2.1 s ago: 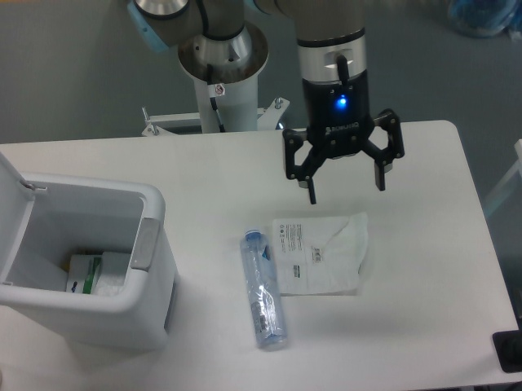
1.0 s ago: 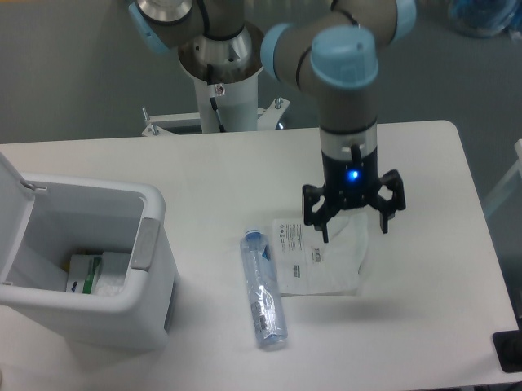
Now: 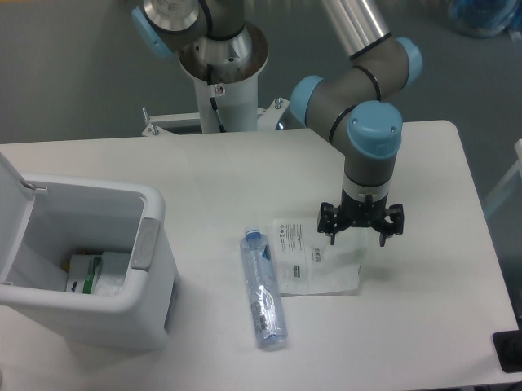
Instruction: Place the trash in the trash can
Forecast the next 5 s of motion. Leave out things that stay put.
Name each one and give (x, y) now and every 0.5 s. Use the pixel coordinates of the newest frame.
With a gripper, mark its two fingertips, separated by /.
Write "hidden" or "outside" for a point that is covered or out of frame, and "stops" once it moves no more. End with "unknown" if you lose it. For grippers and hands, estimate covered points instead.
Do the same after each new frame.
white plastic bag: (321, 255) (321, 255) (321, 255) (321, 255) (321, 255) (321, 255) (319, 256) (322, 261) (334, 270) (354, 282) (353, 277)
gripper: (382, 241)/(337, 239) (370, 248)/(327, 239) (375, 257)/(332, 245) (374, 260)/(332, 248) (370, 261)/(328, 248) (366, 261)/(326, 247) (362, 261)/(327, 248) (351, 259)/(336, 254) (359, 257)/(354, 256) (374, 253)/(369, 252) (369, 241)/(363, 241)

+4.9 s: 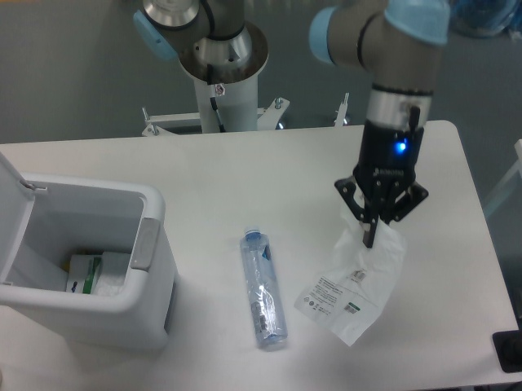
white plastic bag: (358, 280) (310, 249) (267, 228) (240, 211) (171, 210) (120, 222) (91, 232) (73, 245) (70, 252) stops
gripper: (372, 246)/(366, 246) (328, 211)/(321, 210) (285, 197)/(278, 196) (270, 172)/(262, 171) (182, 176)/(175, 174) (147, 201)/(141, 198) (100, 220)/(96, 217) (77, 238)/(72, 234) (79, 240)/(75, 236) (83, 239)/(79, 236) (82, 237)/(75, 231)

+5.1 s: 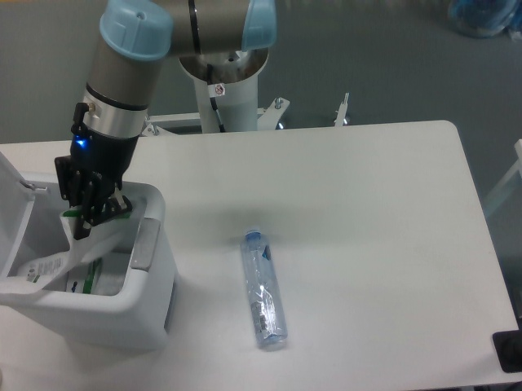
white plastic bag: (70, 256) (91, 271) (98, 272) stops
gripper: (81, 237)/(74, 231) (96, 233)/(55, 200) (139, 205)/(85, 178) (300, 210)/(240, 205) (342, 267)/(292, 278) (318, 307)/(270, 315) (313, 320)/(266, 329) (302, 328)/(256, 336) (299, 329)/(254, 335) (294, 330)/(249, 335) (292, 330)/(250, 335)

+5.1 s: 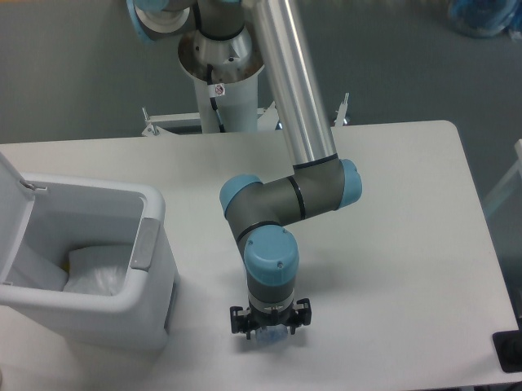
clear plastic bottle: (264, 289) (264, 289) (264, 288) (265, 280) (271, 262) (277, 245) (191, 250) (93, 259) (66, 266) (53, 272) (84, 278)
gripper: (292, 330)/(251, 335) (288, 331)/(254, 335) (286, 331)/(257, 334) (291, 331)/(261, 335) (360, 313)/(320, 323) (331, 277)/(277, 281) (210, 261)/(149, 257) (103, 301)/(44, 289) (57, 310)/(2, 296) (58, 310)/(3, 295) (70, 282)/outside

